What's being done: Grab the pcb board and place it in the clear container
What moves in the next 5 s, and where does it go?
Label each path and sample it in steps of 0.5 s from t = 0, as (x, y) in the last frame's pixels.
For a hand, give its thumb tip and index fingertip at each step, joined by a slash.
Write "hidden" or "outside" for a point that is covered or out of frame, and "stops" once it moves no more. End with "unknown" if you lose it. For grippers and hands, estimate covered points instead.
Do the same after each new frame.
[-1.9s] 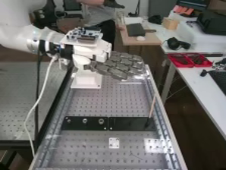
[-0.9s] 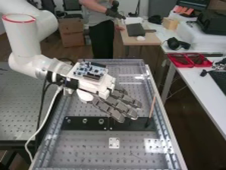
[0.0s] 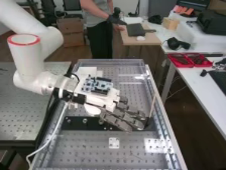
five-fingered robot hand: (113, 110)/(124, 108) (113, 115)/(122, 113) (113, 117)/(121, 116) (113, 119)/(120, 118) (113, 120)/(119, 119) (113, 120)/(118, 119) (113, 120)/(118, 120) (113, 120)/(117, 120) (113, 120)/(117, 120) (114, 112)/(119, 111) (115, 98)/(120, 97)
human hand in black glove on the left: (120, 24)/(126, 24) (121, 26)/(126, 26) (120, 28)/(126, 28) (121, 28)/(126, 28) (121, 29)/(126, 29) (121, 29)/(126, 29) (121, 29)/(126, 30) (121, 29)/(126, 30) (121, 29)/(126, 30) (121, 22)/(126, 21) (121, 14)/(127, 13)

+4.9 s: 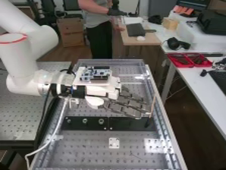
small dark pcb board: hidden (118, 60) (125, 62) (129, 70) (129, 73) (129, 73) (129, 74) (129, 76) stops
five-fingered robot hand: (115, 104)/(120, 103) (115, 59)/(119, 58) (123, 61)/(127, 60) (126, 68)/(130, 68) (127, 71)/(131, 71) (126, 70)/(131, 71) (125, 71)/(133, 70) (124, 71)/(138, 69) (124, 70)/(143, 66) (122, 64)/(147, 60) (108, 54)/(141, 47)
human hand in black glove on the left: (121, 14)/(126, 14) (122, 8)/(127, 7) (125, 13)/(130, 13) (126, 15)/(133, 15) (127, 15)/(134, 15) (127, 15)/(133, 15) (126, 15)/(133, 15) (126, 16)/(133, 15) (124, 13)/(132, 13) (121, 8)/(129, 8) outside
bare human hand on the right: (120, 27)/(125, 29) (120, 27)/(125, 29) (121, 27)/(125, 29) (121, 27)/(125, 29) (121, 27)/(125, 29) (121, 27)/(125, 29) (121, 27)/(125, 29) (121, 27)/(125, 29) (123, 26)/(126, 28) (127, 24)/(131, 27) (132, 26)/(136, 29)

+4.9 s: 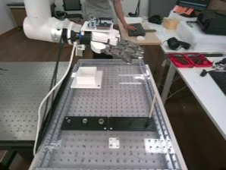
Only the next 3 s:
five-fingered robot hand: (110, 56)/(143, 50) (100, 45)/(136, 37) (98, 43)/(135, 32) (97, 42)/(135, 29) (97, 40)/(135, 28) (98, 39)/(135, 27) (98, 38)/(135, 26)
bare human hand on the right: (132, 26)/(136, 29) (132, 26)/(136, 29) outside outside outside outside (138, 22)/(143, 25)

